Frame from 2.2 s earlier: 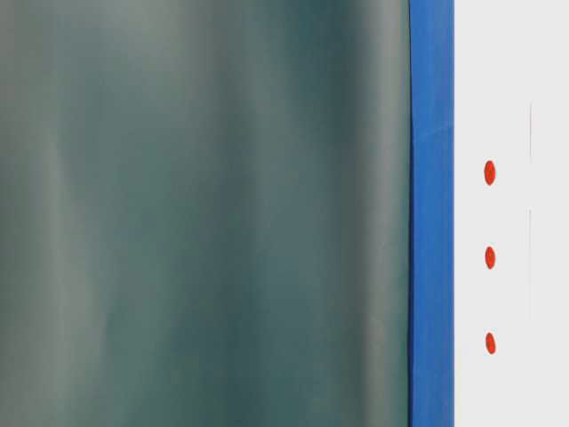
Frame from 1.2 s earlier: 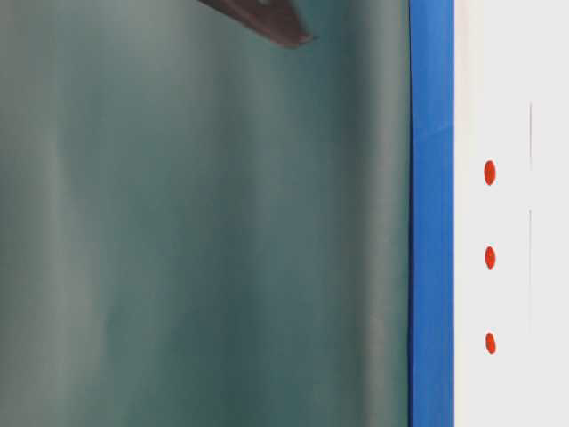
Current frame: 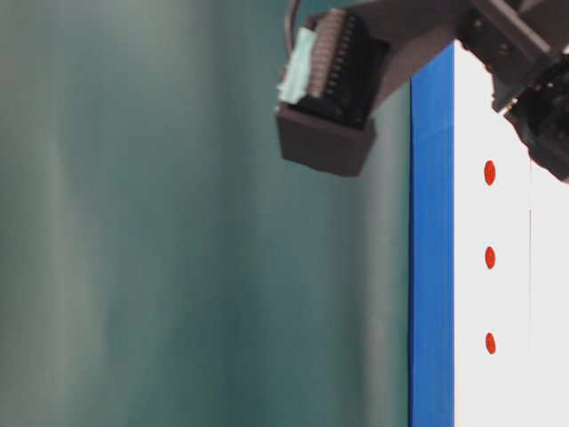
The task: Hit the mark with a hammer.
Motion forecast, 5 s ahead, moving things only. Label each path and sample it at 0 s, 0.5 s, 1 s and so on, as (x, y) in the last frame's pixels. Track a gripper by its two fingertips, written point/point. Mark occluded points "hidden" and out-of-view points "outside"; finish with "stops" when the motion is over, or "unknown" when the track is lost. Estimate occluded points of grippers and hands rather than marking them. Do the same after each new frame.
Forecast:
wooden mallet: hidden hidden hidden (425, 334) (378, 307) (336, 290) (267, 296) (209, 307) stops
robot's right gripper: outside outside outside (418, 243)/(416, 244) (366, 261)/(365, 257) (344, 250)/(342, 246) (271, 273)/(262, 272) (215, 289)/(198, 290) stops

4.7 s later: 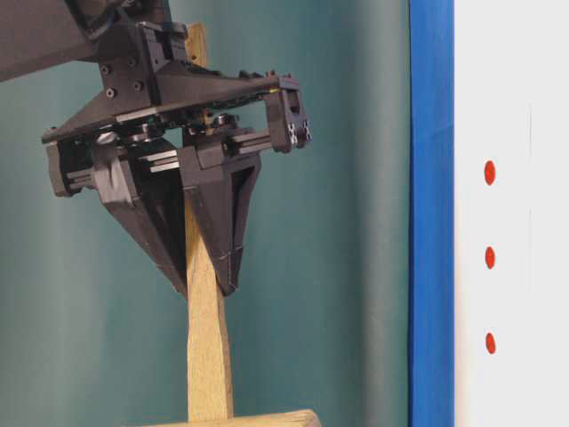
wooden mallet: (207, 307) (207, 307) (208, 306) (212, 307) (225, 307) (251, 307) (252, 307) (252, 307) (252, 307) (267, 301) (279, 288)
robot's left gripper: outside outside (180, 422)/outside outside outside outside outside outside outside outside outside
robot's right gripper: (213, 290)/(194, 291) (213, 290)/(194, 291) (213, 290)/(194, 291) (216, 290)/(189, 292) (242, 292)/(137, 294) (240, 263)/(185, 264) (279, 262)/(236, 258) (287, 264)/(268, 262) (284, 261)/(280, 260) (291, 258)/(287, 258) (314, 232)/(311, 232)

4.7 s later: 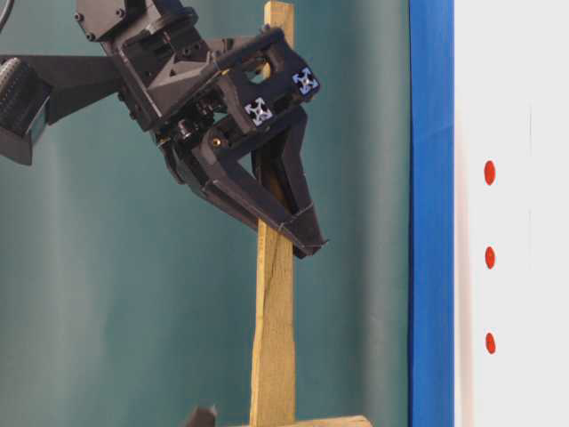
wooden mallet: (275, 298) (282, 282) (283, 269) (311, 264) (375, 261) (362, 236) (281, 189) (394, 174) (305, 138) (275, 93) (383, 96)
robot's right gripper: (297, 255)/(294, 254) (315, 212)/(312, 213) (306, 207)/(303, 207) (302, 201)/(299, 200) (436, 183)/(432, 182) (362, 174)/(360, 173) (301, 107)/(299, 107) (453, 91)/(450, 90) (351, 73)/(349, 74) (291, 14)/(291, 16) outside

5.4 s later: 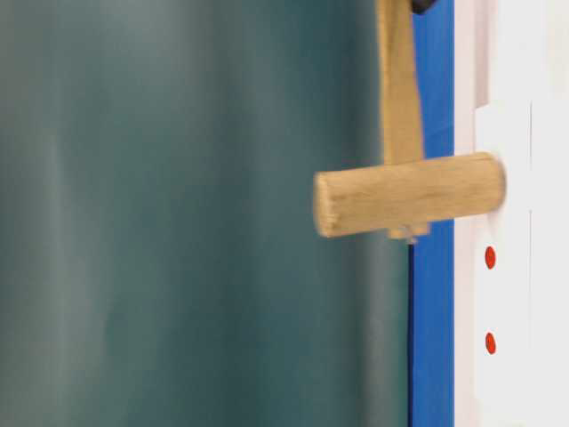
wooden mallet: (402, 102) (307, 110) (285, 218) (288, 267) (293, 289) (293, 289) (293, 289) (293, 289) (301, 292) (312, 297) (298, 298)
robot's left gripper: outside outside outside outside outside outside (255, 388)/(274, 416) (261, 393)/(274, 409) (261, 392)/(273, 409) (264, 393)/(275, 408) (267, 410)/(246, 417)
robot's right gripper: (428, 15)/(425, 16) (334, 20)/(333, 22) (316, 122)/(315, 122) (317, 236)/(316, 235) (314, 239)/(313, 237) (314, 239)/(312, 238) (315, 238)/(313, 237) (316, 238)/(314, 237) (320, 236)/(319, 236) (314, 250)/(297, 236) (306, 253)/(274, 244)

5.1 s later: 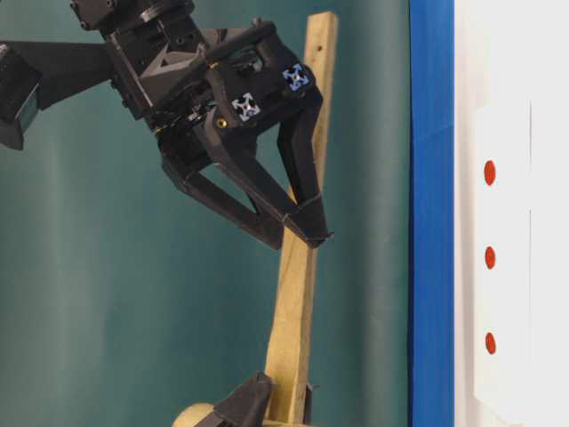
wooden mallet: (293, 298) (289, 298) (285, 298) (284, 297) (288, 293) (292, 290) (293, 279) (293, 263) (312, 259) (393, 263) (465, 258)
robot's left gripper: (265, 414)/(233, 418) outside/(215, 422) outside/(203, 421) outside/(194, 421) outside/(200, 423) outside/(192, 420) outside outside outside outside outside
robot's right gripper: (307, 253)/(273, 245) (318, 246)/(279, 241) (329, 246)/(287, 242) (339, 242)/(332, 242) (341, 242)/(335, 242) (342, 241)/(336, 241) (334, 212)/(328, 213) (333, 191)/(327, 193) (347, 187)/(344, 189) (470, 162)/(462, 164) (564, 146)/(551, 148)

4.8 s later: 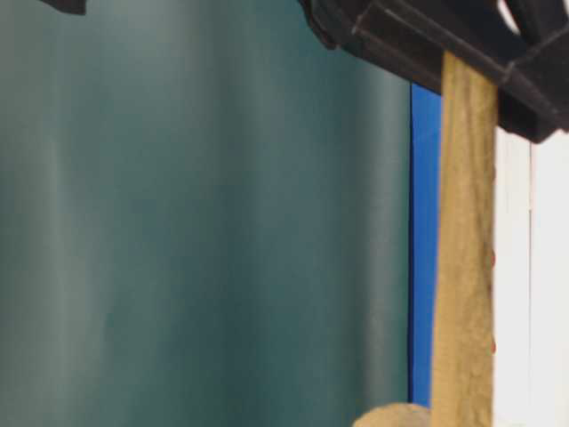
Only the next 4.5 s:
robot's right gripper: (542, 141)/(530, 144) outside outside outside outside outside (372, 211)/(354, 213) (292, 212)/(287, 199) (252, 156)/(257, 150) outside

